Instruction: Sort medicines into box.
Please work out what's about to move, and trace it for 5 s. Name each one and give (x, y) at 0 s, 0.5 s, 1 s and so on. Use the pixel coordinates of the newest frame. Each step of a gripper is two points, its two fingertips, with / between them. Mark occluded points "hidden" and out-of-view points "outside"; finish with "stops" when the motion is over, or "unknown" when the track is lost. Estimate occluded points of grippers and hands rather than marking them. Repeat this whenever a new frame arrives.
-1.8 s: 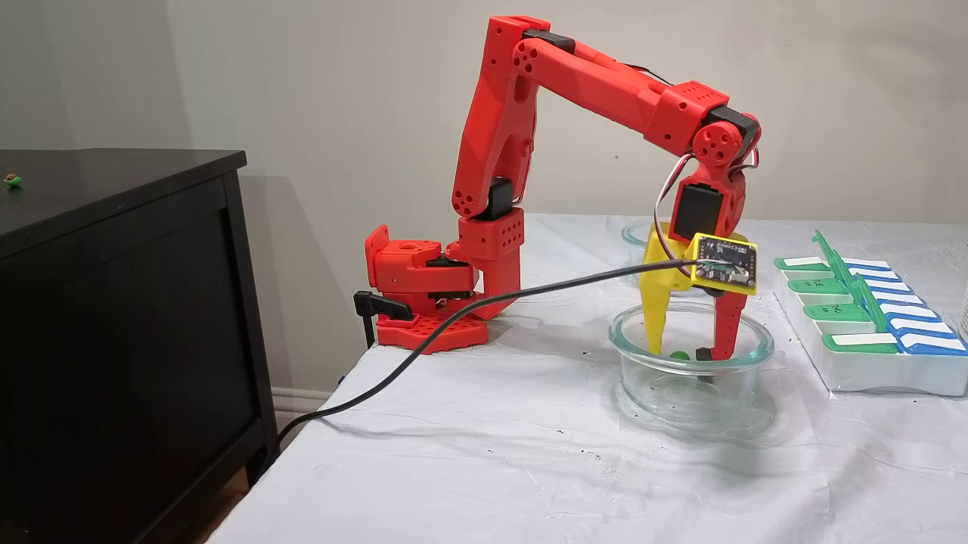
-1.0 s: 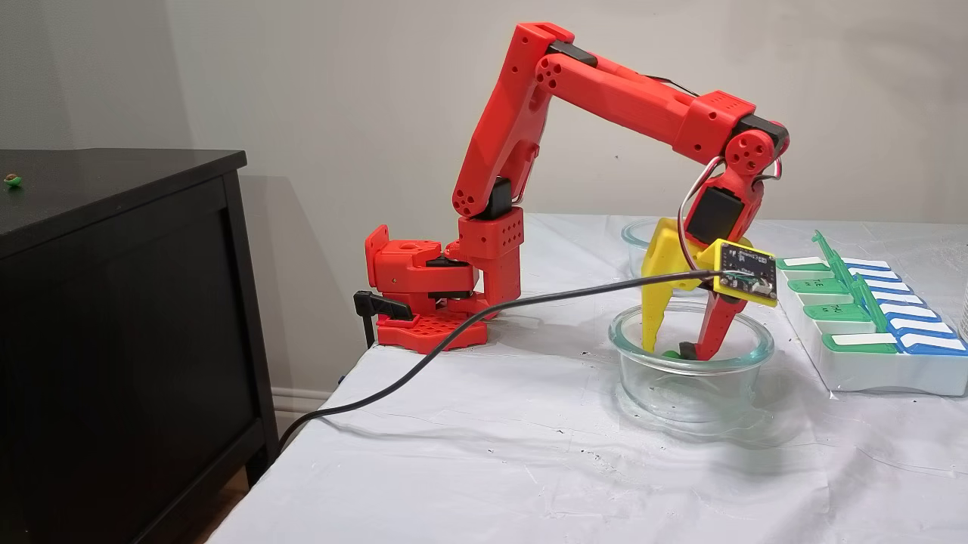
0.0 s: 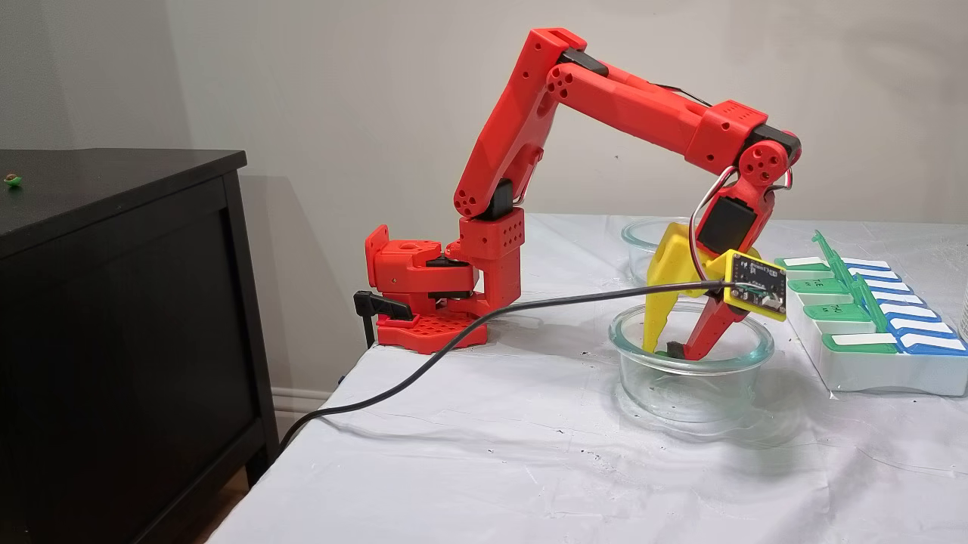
round green pill: (662, 358) (706, 310) (768, 245) (792, 268) (816, 291) (841, 300) hidden hidden hidden hidden hidden
yellow and red gripper: (649, 354)/(678, 360) (693, 313)/(720, 316) (756, 254)/(785, 245) (779, 278)/(808, 267) (803, 302)/(832, 289) (829, 311)/(857, 296) (846, 307)/(876, 288) (844, 293)/(871, 275) (828, 229)/(837, 220) (834, 209)/(842, 201) (816, 244)/(824, 236)

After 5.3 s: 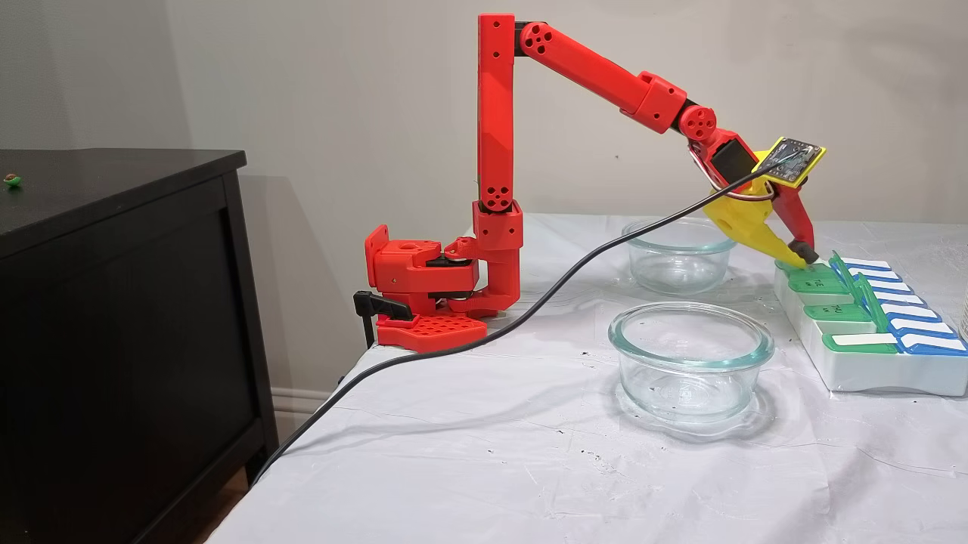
green Wednesday pillbox lid: (842, 275) (842, 275) (842, 275) (842, 275) (842, 275) (842, 275) (842, 275) (840, 278) (832, 288) (826, 295) (826, 298)
yellow and red gripper: (803, 267)/(812, 260) (814, 267)/(823, 260) (813, 277)/(822, 269) (794, 276)/(803, 268) (773, 274)/(782, 266) (771, 266)/(780, 258) (819, 241)/(829, 234) (845, 236)/(856, 229) (825, 269)/(836, 261) (812, 294)/(822, 287) (827, 279)/(837, 273)

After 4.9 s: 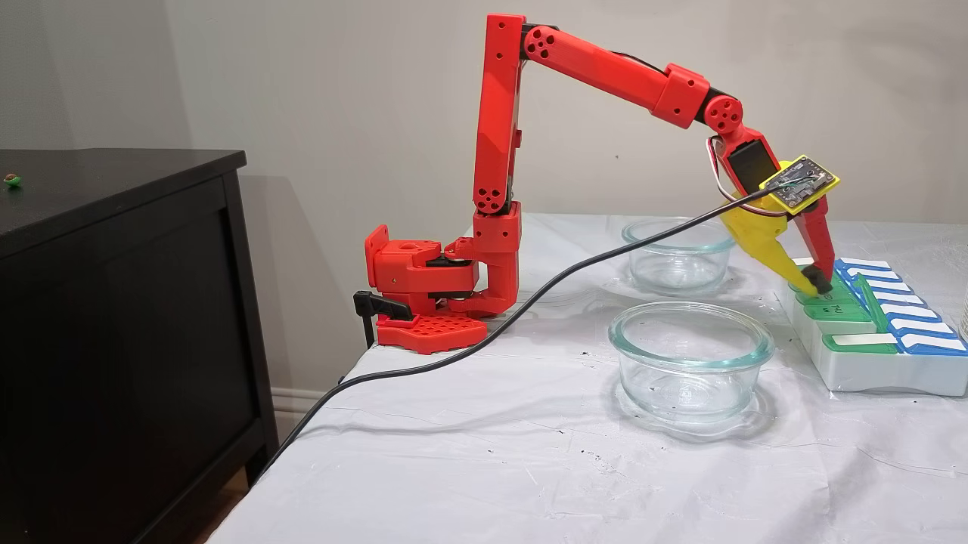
green Friday pillbox lid: (871, 302) (871, 302) (870, 304) (868, 305) (850, 320) stops
yellow and red gripper: (815, 296)/(826, 290) (861, 233)/(870, 225) (880, 283)/(889, 274) (867, 287)/(877, 278) (856, 313)/(867, 305) (856, 317)/(868, 311) (856, 319)/(868, 313) (848, 319)/(860, 313) (839, 321)/(851, 315) (805, 321)/(817, 315) (738, 276)/(748, 269)

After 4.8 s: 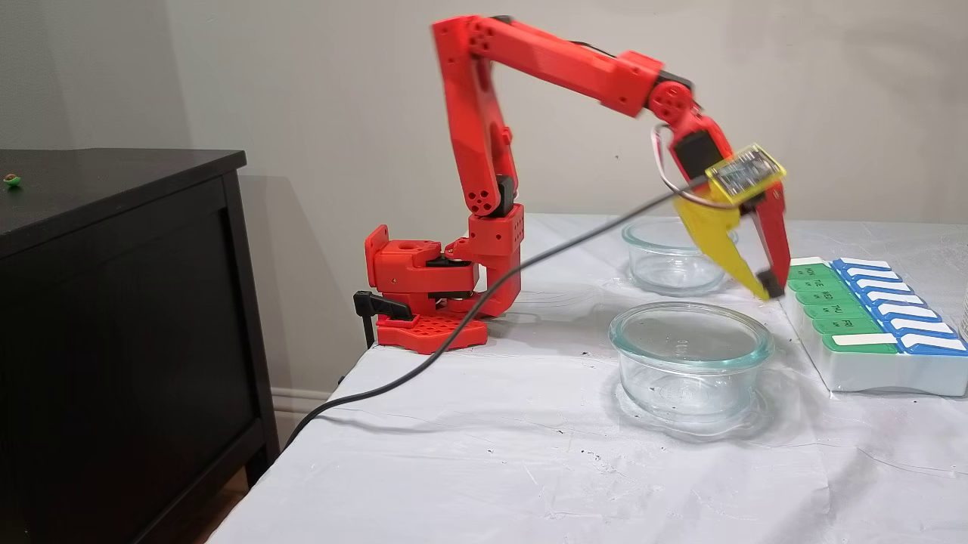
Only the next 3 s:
yellow and red gripper: (767, 301)/(777, 295) (696, 239)/(705, 231) (656, 270)/(665, 263) (615, 302)/(626, 295) (591, 320)/(602, 314) stops

